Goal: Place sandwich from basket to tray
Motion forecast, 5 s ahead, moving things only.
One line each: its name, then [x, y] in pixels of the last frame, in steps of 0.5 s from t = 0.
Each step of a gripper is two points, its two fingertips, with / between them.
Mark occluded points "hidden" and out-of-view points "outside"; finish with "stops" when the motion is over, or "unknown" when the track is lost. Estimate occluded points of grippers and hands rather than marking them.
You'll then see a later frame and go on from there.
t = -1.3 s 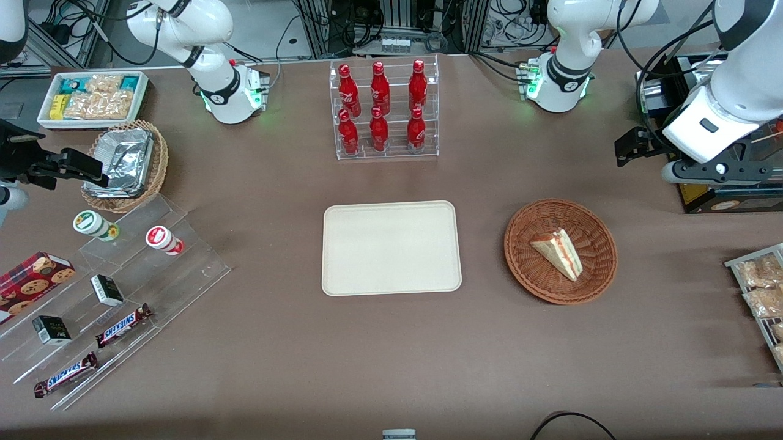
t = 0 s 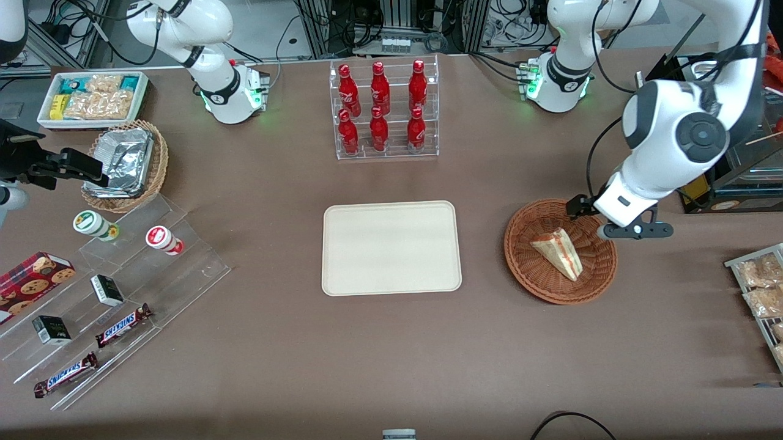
wedge sandwich: [558, 253] [558, 253] [558, 253] [558, 253] [561, 254] [553, 252] [499, 255] [433, 256] [397, 250] [390, 246] [390, 246]
gripper: [573, 218]/[612, 217] [560, 234]/[590, 219] [553, 250]/[572, 226] [547, 253]/[564, 229] [553, 245]/[561, 236] [556, 238]/[560, 234] [498, 237]/[504, 234] [428, 244]/[434, 243] [389, 233]/[394, 232] [387, 231]/[392, 229] [380, 233]/[396, 229]

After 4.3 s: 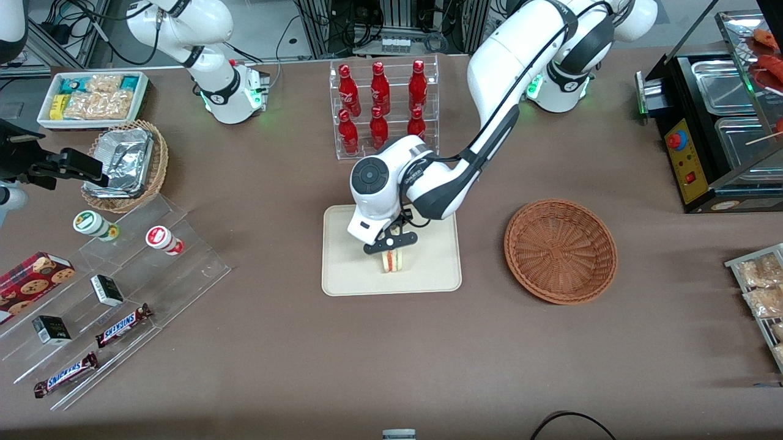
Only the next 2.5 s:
gripper: [387, 231]/[392, 230] [386, 231]/[392, 229] [373, 233]/[400, 226] [382, 231]/[417, 221] [438, 239]/[475, 229] [510, 227]/[552, 224]

